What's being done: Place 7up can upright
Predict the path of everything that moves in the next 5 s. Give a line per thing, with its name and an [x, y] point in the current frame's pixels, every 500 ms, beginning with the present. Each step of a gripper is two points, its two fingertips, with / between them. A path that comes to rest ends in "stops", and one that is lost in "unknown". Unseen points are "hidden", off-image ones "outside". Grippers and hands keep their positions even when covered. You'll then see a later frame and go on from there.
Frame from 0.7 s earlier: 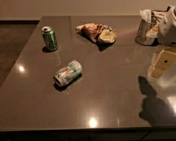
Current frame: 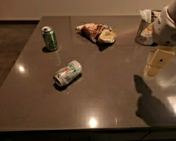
white and green 7up can: [68, 74] [68, 74] [68, 74] [68, 74] [68, 74] [68, 74] [68, 74] [70, 71] [72, 69] [75, 64] [77, 58]
robot gripper: [148, 78]/[142, 34] [135, 79]/[123, 36] [119, 80]/[102, 40] [102, 82]/[80, 46] [89, 85]/[64, 52] [78, 87]/[55, 59] [71, 88]/[54, 68] [71, 84]/[58, 67] [70, 79]/[62, 66] [72, 72]/[65, 58] [72, 65]/[68, 51]

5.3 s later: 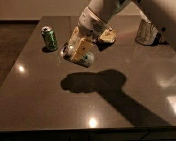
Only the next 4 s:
white and green 7up can: [77, 55] [80, 55] [82, 55] [84, 55] [84, 55] [83, 57] [81, 58] [80, 58] [79, 58]
robot gripper: [73, 60]/[69, 48] [75, 59]/[73, 47] [78, 58]/[77, 46] [79, 57]/[81, 46] [79, 56]/[83, 46] [78, 57]/[81, 47] [76, 58]/[80, 48] [76, 59]/[79, 49] [75, 59]/[78, 49]

